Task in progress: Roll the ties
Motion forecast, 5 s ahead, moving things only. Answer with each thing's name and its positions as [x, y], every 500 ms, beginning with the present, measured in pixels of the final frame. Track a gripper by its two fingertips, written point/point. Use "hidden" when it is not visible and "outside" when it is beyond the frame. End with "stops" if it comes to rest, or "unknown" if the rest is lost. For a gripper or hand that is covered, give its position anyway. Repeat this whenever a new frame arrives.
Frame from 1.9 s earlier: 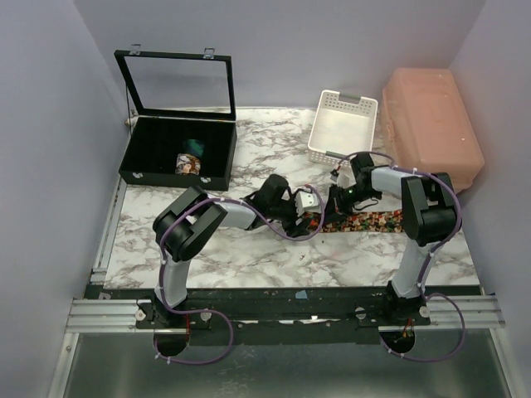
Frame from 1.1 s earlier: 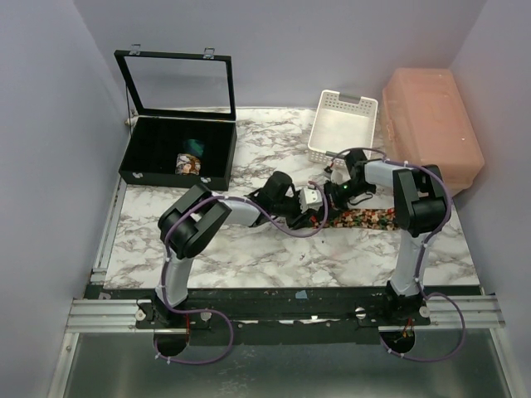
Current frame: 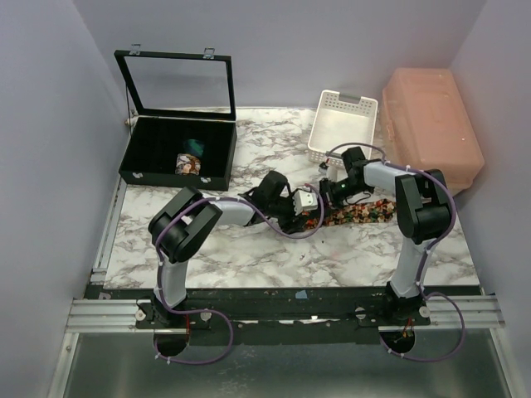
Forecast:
robot's left gripper: [302, 214]/[305, 229] [303, 210]/[307, 231] [313, 217]/[315, 228] [302, 219]/[303, 227] [299, 220]/[301, 228] [299, 220]/[300, 228] [299, 220]/[300, 227] [297, 216]/[300, 230] [293, 211]/[299, 233] [299, 210]/[305, 234] [309, 220]/[311, 229]
robot's right gripper: [312, 217]/[313, 217] [320, 219]/[321, 219] [313, 222]/[314, 222] [315, 213]/[319, 214] [321, 217]/[325, 218] [300, 213]/[307, 215] [291, 217]/[298, 220] [301, 219]/[301, 219] [311, 220]/[311, 220] [316, 223]/[316, 223] [315, 222]/[315, 222]

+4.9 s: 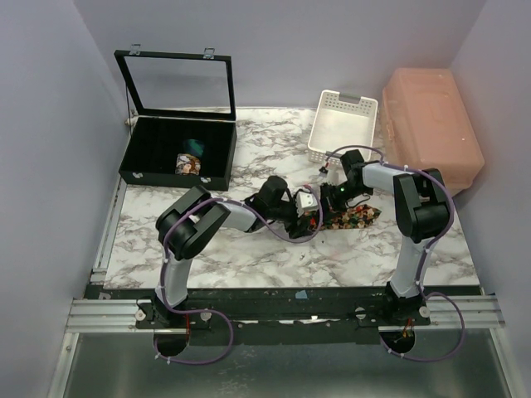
colourful patterned tie: [342, 218] [339, 217] [339, 216] [337, 215] [336, 214] [334, 221] stops
robot's left gripper: [310, 215]/[313, 232] [307, 221]/[308, 229] [306, 221]/[307, 229] [305, 214]/[308, 235] [307, 210]/[312, 234] [309, 216]/[312, 237] [310, 227]/[311, 234] [308, 226]/[309, 234] [305, 226]/[306, 233] stops
robot's right gripper: [316, 223]/[316, 223] [316, 212]/[325, 215] [312, 220]/[313, 221] [325, 224]/[325, 224] [325, 225]/[325, 225] [319, 233]/[319, 233] [319, 228]/[321, 230] [326, 225]/[329, 226] [326, 226]/[329, 227] [320, 217]/[330, 220] [309, 219]/[315, 221]

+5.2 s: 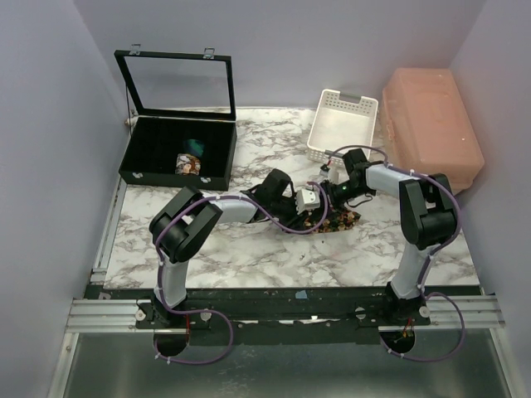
robot's left gripper: [304, 222]/[305, 229] [301, 214]/[305, 236] [303, 205]/[308, 229] [314, 216]/[316, 226] [310, 217]/[311, 226] [310, 217]/[311, 226] [308, 213]/[313, 234] [313, 207]/[319, 230] [313, 220]/[316, 231] stops
robot's right gripper: [311, 220]/[312, 220] [317, 221]/[317, 221] [323, 223]/[323, 223] [318, 223]/[318, 223] [318, 212]/[326, 215] [311, 217]/[315, 218] [325, 217]/[325, 217] [331, 219]/[332, 219] [322, 225]/[322, 225] [315, 213]/[322, 216] [316, 219]/[316, 220]

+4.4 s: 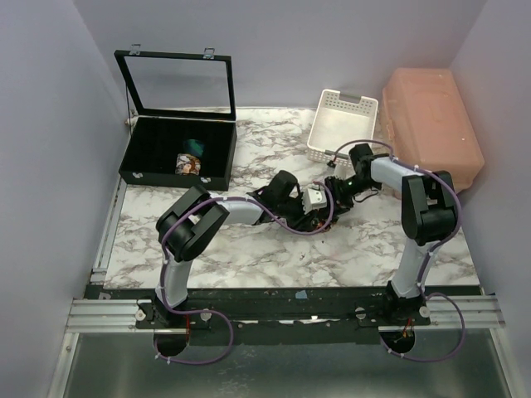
colourful patterned tie: [321, 220] [321, 220] [320, 220] [320, 221] [320, 221] [320, 221] [320, 221] [318, 216] [315, 211] [312, 206] [302, 189]
robot's left gripper: [312, 222]/[313, 230] [311, 222]/[313, 230] [311, 218]/[315, 233] [317, 220]/[319, 228] [318, 220]/[320, 228] [319, 220]/[320, 228] [319, 220]/[320, 228] [313, 215]/[318, 238] [315, 218]/[317, 232] [306, 208]/[312, 231] [257, 169]/[273, 185]
robot's right gripper: [317, 216]/[323, 218] [314, 219]/[317, 220] [321, 219]/[321, 219] [324, 220]/[324, 220] [332, 210]/[344, 215] [324, 211]/[332, 218] [324, 217]/[327, 219] [325, 218]/[326, 218] [324, 219]/[324, 219] [323, 213]/[324, 213] [318, 182]/[318, 182]

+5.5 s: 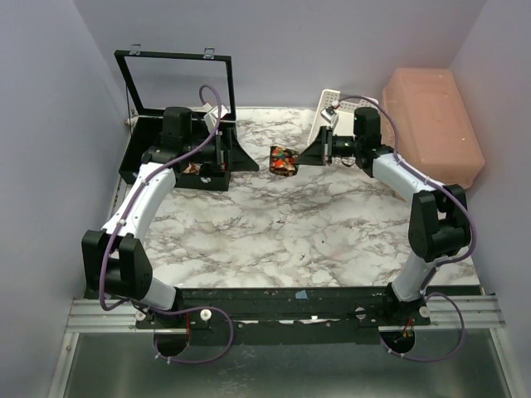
colourful patterned tie: [284, 161] [269, 164] [267, 166] [267, 166] [265, 165] [229, 155] [178, 145] [161, 156] [162, 163] stops
robot's left gripper: [247, 166]/[258, 166] [251, 173]/[262, 168] [265, 173]/[273, 167] [268, 172]/[272, 169] [267, 174]/[271, 171] [234, 159]/[240, 157] [167, 148]/[178, 146] [157, 161]/[168, 160] [159, 168]/[170, 168] [159, 171]/[170, 171] [157, 174]/[171, 174]
robot's right gripper: [294, 162]/[294, 162] [280, 163]/[280, 163] [277, 165]/[277, 165] [277, 167]/[277, 167] [277, 168]/[279, 169] [288, 159]/[294, 161] [290, 165]/[300, 165] stops

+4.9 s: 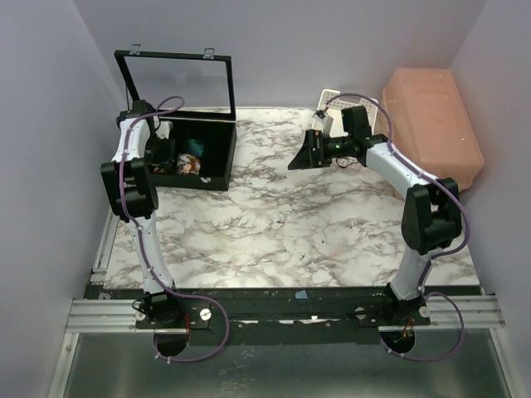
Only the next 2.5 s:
robot's left gripper: [159, 174]/[171, 174] [154, 169]/[173, 169] [152, 161]/[171, 162] [153, 159]/[171, 161] [151, 157]/[174, 158] [134, 106]/[164, 111]
robot's right gripper: [289, 167]/[301, 167] [289, 166]/[301, 167] [289, 167]/[301, 167] [290, 168]/[302, 168] [292, 169]/[305, 169] [329, 140]/[348, 137]

